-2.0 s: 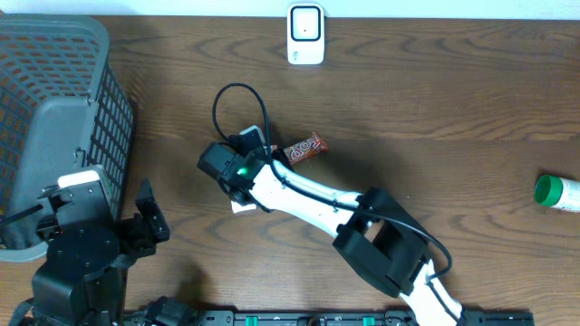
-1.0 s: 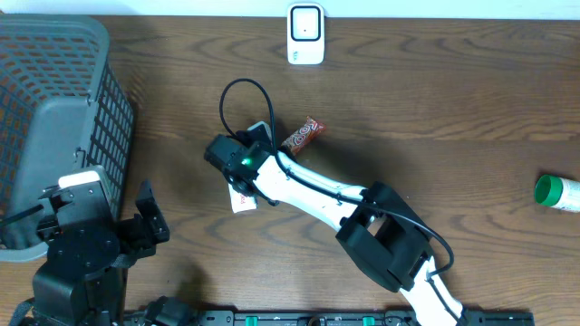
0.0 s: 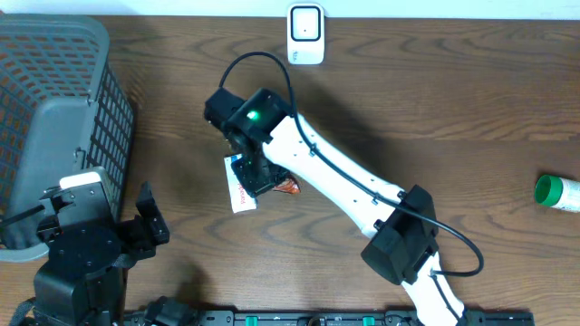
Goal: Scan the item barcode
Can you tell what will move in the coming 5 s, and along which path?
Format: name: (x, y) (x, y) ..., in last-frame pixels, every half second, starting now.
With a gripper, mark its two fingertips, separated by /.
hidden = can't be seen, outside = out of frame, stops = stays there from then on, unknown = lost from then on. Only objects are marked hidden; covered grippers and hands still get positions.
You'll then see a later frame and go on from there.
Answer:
red wrapped candy bar: (270, 185) (274, 203) (274, 205) (274, 204) (274, 204) (274, 204) (274, 204) (272, 205) (270, 207) (268, 208) (262, 197)
robot's left gripper: (83, 200)/(145, 187) (83, 201)/(145, 187) (78, 203)/(140, 188) (76, 204)/(138, 189) (76, 206)/(137, 189) (76, 210)/(137, 192) (76, 212)/(137, 195) (76, 213)/(137, 196) (76, 214)/(137, 197) (73, 213)/(134, 195) (59, 212)/(121, 190)
robot's right gripper: (266, 187)/(266, 187) (270, 181)/(273, 179) (242, 207)/(284, 188) (229, 209)/(275, 195) (242, 223)/(275, 205) (238, 226)/(273, 202) (239, 231)/(270, 206) (260, 218)/(265, 214) (261, 225)/(261, 225) (254, 213)/(254, 213) (250, 191)/(250, 191)

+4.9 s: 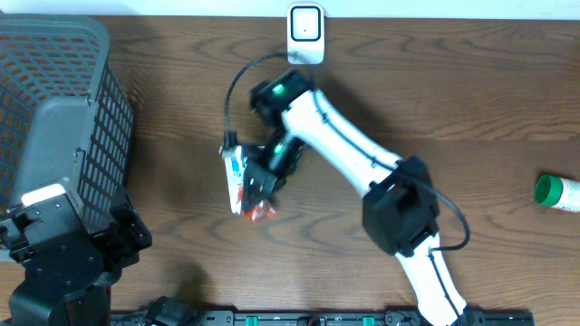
red wrapped candy bar: (259, 204) (275, 172) (289, 182) (297, 187) (297, 187) (297, 187) (297, 187) (297, 187) (297, 187) (298, 187) (302, 193)
robot's right gripper: (246, 207)/(246, 207) (274, 173)/(275, 173) (309, 175)/(309, 175) (340, 164)/(358, 173) (337, 174)/(343, 177) (324, 165)/(352, 179) (293, 174)/(328, 200) (295, 175)/(317, 208) (296, 178)/(311, 198) (300, 179)/(317, 197) (303, 181)/(316, 189)

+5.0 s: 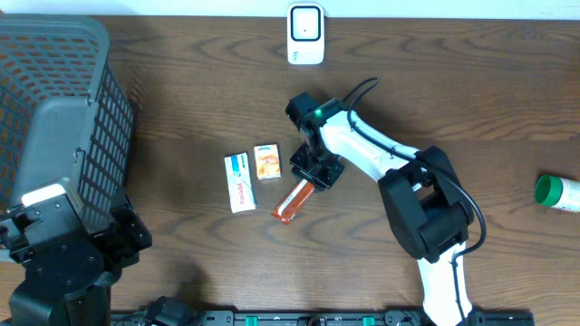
red wrapped candy bar: (302, 193) (302, 192) (299, 185) (311, 162) (313, 120) (296, 86) (293, 63) (299, 47) (304, 7) (304, 4) (311, 9)
robot's right gripper: (303, 181)/(316, 189) (298, 180)/(321, 189) (293, 177)/(298, 179) (308, 158)/(311, 160) (321, 95)/(321, 95) (300, 69)/(300, 68) (284, 64)/(284, 64) (292, 47)/(292, 47) (301, 4)/(301, 4) outside (291, 20)/(291, 20)

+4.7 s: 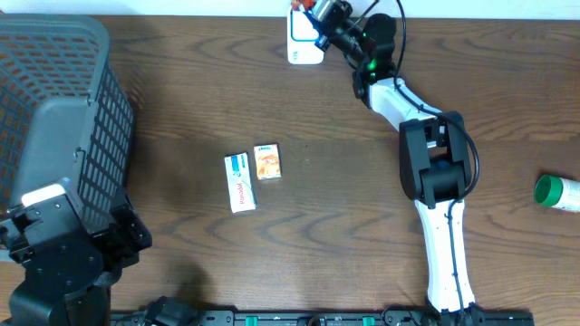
red wrapped candy bar: (304, 3) (316, 13) (329, 22) (373, 30) (439, 37) (506, 44) (535, 85) (523, 125) (512, 124) stops
robot's right gripper: (298, 4)/(299, 4) (290, 23)/(290, 22) (333, 18)/(334, 17) (387, 16)/(387, 16) (468, 34)/(468, 34) (518, 35)/(518, 35) (560, 78)/(560, 79) (565, 99)/(545, 115) outside/(561, 104) (514, 13)/(509, 3) (315, 34)/(318, 46)

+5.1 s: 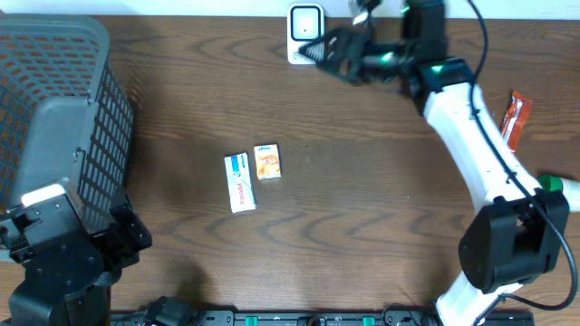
small orange packet: (267, 161) hidden hidden hidden (267, 161) (267, 161) (266, 159) (265, 160) (272, 167) (284, 174) (301, 181)
robot's right gripper: (297, 58)/(319, 68) (267, 142)/(305, 128) (232, 174)/(275, 174) (251, 163)/(277, 198) (233, 132)/(256, 169) (251, 140)/(265, 180) (260, 134)/(268, 174) (260, 143)/(269, 181) (269, 152)/(276, 177) (279, 161)/(295, 184) (299, 173)/(319, 193)

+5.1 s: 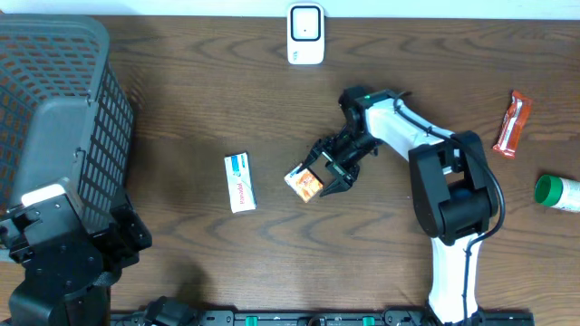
robot's right gripper: (299, 174)/(320, 194) (301, 178)/(335, 200) (288, 169)/(322, 193) (288, 175)/(320, 200) (292, 173)/(323, 198) (278, 176)/(308, 202) (279, 177)/(304, 206) (284, 176)/(312, 202) (291, 173)/(313, 193) (291, 173)/(312, 191) (294, 177)/(315, 193)

